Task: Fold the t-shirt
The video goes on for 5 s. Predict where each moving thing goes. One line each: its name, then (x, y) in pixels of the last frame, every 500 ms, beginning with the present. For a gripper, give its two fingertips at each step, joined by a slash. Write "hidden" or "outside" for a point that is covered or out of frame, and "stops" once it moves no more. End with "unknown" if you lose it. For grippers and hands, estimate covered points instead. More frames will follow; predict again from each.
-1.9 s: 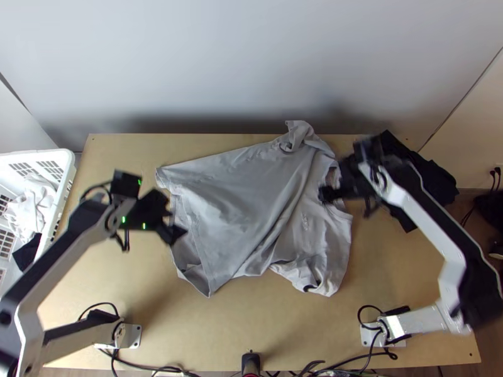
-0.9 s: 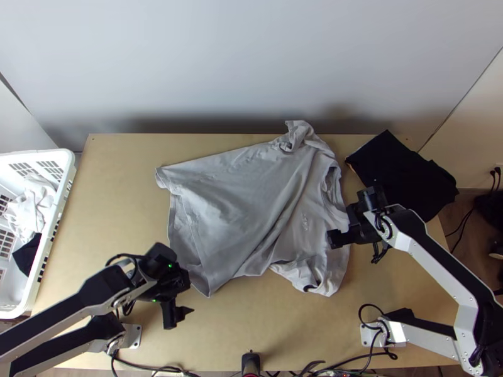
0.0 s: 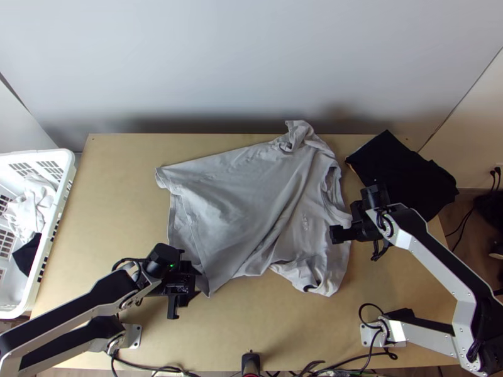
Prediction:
light grey t-shirt: (260, 209) (259, 209) (258, 210) (255, 210) (253, 211) (248, 213) (244, 215) stops
robot's left gripper: (201, 277)/(199, 295) (194, 280)/(194, 280) (172, 283)/(172, 283) (162, 294)/(162, 294) (150, 284)/(150, 284) (139, 288)/(139, 288) (129, 287)/(129, 289) (135, 255)/(141, 277) (156, 213)/(169, 230) (165, 196)/(182, 207) (159, 190)/(178, 191)
robot's right gripper: (328, 236)/(354, 232) (329, 234)/(354, 231) (327, 234)/(352, 231) (326, 232)/(351, 228) (326, 231)/(352, 227) (325, 229)/(350, 225) (324, 227)/(349, 223) (321, 226)/(347, 222) (320, 225)/(345, 221) (321, 223)/(347, 220) (326, 215)/(352, 213)

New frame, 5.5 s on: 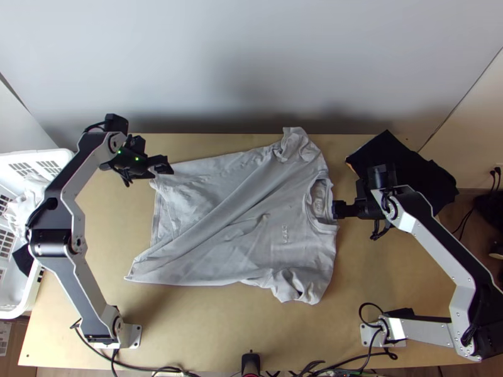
robot's left gripper: (154, 180)/(174, 175) (146, 180)/(167, 177) (149, 175)/(170, 172) (165, 173)/(165, 173) (154, 192)/(172, 188) (164, 199)/(181, 195) (160, 197)/(178, 194) (159, 194)/(177, 192) (170, 189)/(171, 189) (163, 179)/(166, 178) (150, 188)/(167, 184)
robot's right gripper: (330, 210)/(356, 208) (331, 211)/(358, 210) (332, 213)/(359, 212) (334, 212)/(361, 212) (336, 211)/(363, 211) (334, 210)/(361, 210) (335, 211)/(362, 210) (335, 211)/(362, 211) (335, 211)/(361, 211) (336, 211)/(362, 211) (339, 208)/(366, 208)

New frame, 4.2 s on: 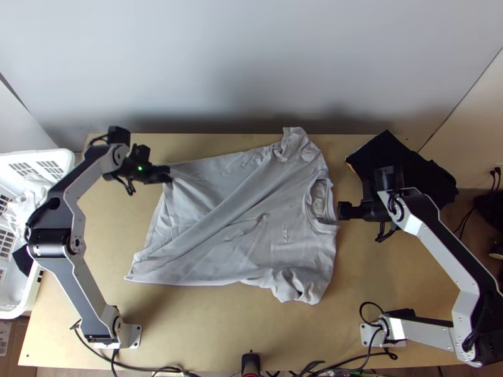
robot's left gripper: (170, 183)/(170, 183) (155, 183)/(170, 179) (149, 190)/(166, 186) (158, 192)/(174, 189) (167, 179)/(167, 179) (157, 156)/(157, 156) (152, 159)/(152, 159) (158, 159)/(158, 159) (161, 152)/(161, 152) stops
robot's right gripper: (335, 211)/(362, 211) (336, 209)/(363, 209) (340, 207)/(367, 207) (340, 208)/(367, 208) (340, 209)/(367, 209) (341, 210)/(368, 210) (334, 208)/(361, 206) (307, 169)/(333, 167) (301, 139)/(324, 140) (303, 137)/(324, 141) (304, 139)/(320, 143)

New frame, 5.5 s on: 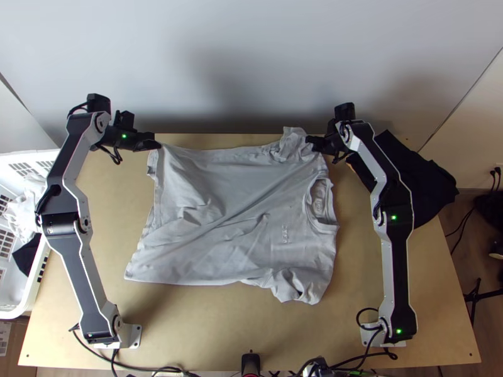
light grey t-shirt: (240, 213) (240, 212) (240, 209) (240, 214) (240, 219) (240, 224) (239, 232) (238, 233) (238, 234) (241, 234) (244, 235)
robot's left gripper: (161, 149)/(161, 149) (157, 148)/(157, 148) (150, 140)/(150, 140) (143, 139)/(143, 139) (144, 147)/(144, 147) (147, 163)/(147, 163) (152, 183)/(152, 183) (152, 199)/(152, 199) (151, 211)/(151, 211) (151, 214)/(151, 214) (151, 217)/(152, 217)
robot's right gripper: (309, 148)/(317, 150) (316, 145)/(316, 145) (324, 134)/(325, 134) (326, 136)/(326, 136) (331, 151)/(331, 151) (341, 168)/(341, 168) (330, 190)/(330, 190) (325, 204)/(326, 204) (328, 220)/(329, 219) (329, 229)/(330, 229) (320, 218)/(344, 213)

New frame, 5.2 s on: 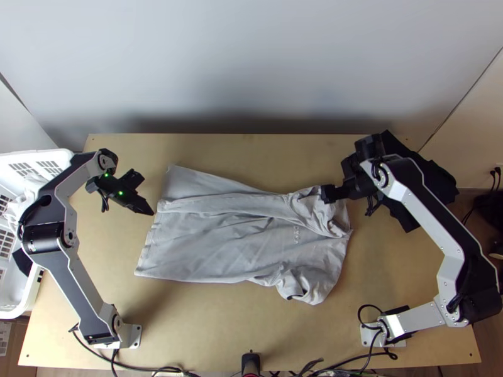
robot's left gripper: (152, 216)/(153, 217) (152, 212)/(152, 212) (147, 207)/(147, 207) (146, 206)/(146, 206) (146, 206)/(146, 206) (146, 204)/(146, 204) (146, 204)/(146, 204) (145, 205)/(145, 205) (145, 211)/(145, 211) (146, 227)/(152, 244) (142, 252)/(147, 274)
robot's right gripper: (318, 199)/(344, 194) (315, 182)/(340, 181) (317, 185)/(337, 185) (328, 187)/(329, 187) (324, 195)/(348, 197) (327, 188)/(330, 188) (300, 210)/(300, 210) (286, 281)/(292, 273) (281, 278)/(298, 262) (298, 272)/(323, 271) (302, 283)/(329, 288)

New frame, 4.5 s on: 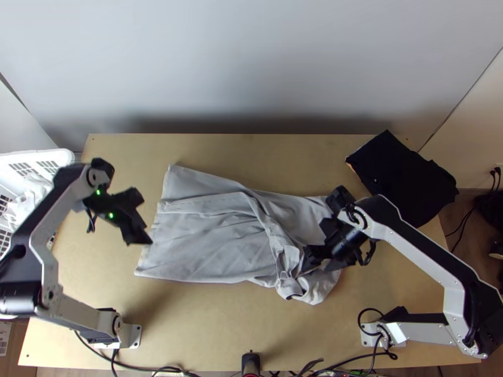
light grey t-shirt: (244, 236) (244, 236) (244, 236) (244, 236) (244, 235) (245, 233) (245, 227) (246, 222) (247, 216) (247, 213) (248, 212)
robot's left gripper: (146, 227)/(152, 244) (142, 252)/(147, 274) (142, 261)/(146, 284) (143, 261)/(147, 285) (146, 259)/(150, 276) (148, 264)/(148, 264) (156, 247)/(156, 247) (162, 223)/(162, 223) (167, 200)/(167, 200) stops
robot's right gripper: (298, 272)/(323, 271) (302, 283)/(329, 288) (303, 295)/(330, 298) (301, 300)/(328, 301) (299, 295)/(323, 294) (314, 281)/(314, 281) (305, 266)/(305, 266) (308, 247)/(309, 247) (315, 222)/(315, 222) (320, 212)/(320, 213) (318, 209)/(318, 210)

